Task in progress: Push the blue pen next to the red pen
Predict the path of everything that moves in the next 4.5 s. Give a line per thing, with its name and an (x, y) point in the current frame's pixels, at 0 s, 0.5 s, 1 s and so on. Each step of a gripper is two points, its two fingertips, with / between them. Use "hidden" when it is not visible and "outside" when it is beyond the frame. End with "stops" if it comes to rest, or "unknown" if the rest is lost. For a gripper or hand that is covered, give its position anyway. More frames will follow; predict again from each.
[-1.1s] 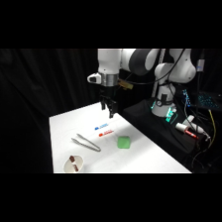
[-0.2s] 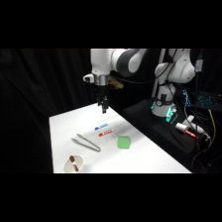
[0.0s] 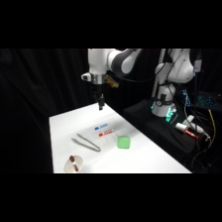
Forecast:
blue marker pen: (102, 126) (102, 126) (102, 126) (102, 126) (102, 127) (103, 127) (106, 131) (108, 135) stops
red marker pen: (106, 133) (106, 133) (106, 133) (106, 133) (106, 133) (106, 133) (107, 134) (110, 137) stops
black robot gripper: (101, 110)/(100, 109) (98, 110)/(97, 109) (98, 115)/(98, 114) (100, 120)/(99, 120) (101, 124)/(100, 124) (102, 127)/(102, 126) (105, 131)/(104, 130) (107, 134)/(106, 133) (105, 127)/(104, 126) (105, 116)/(104, 115)

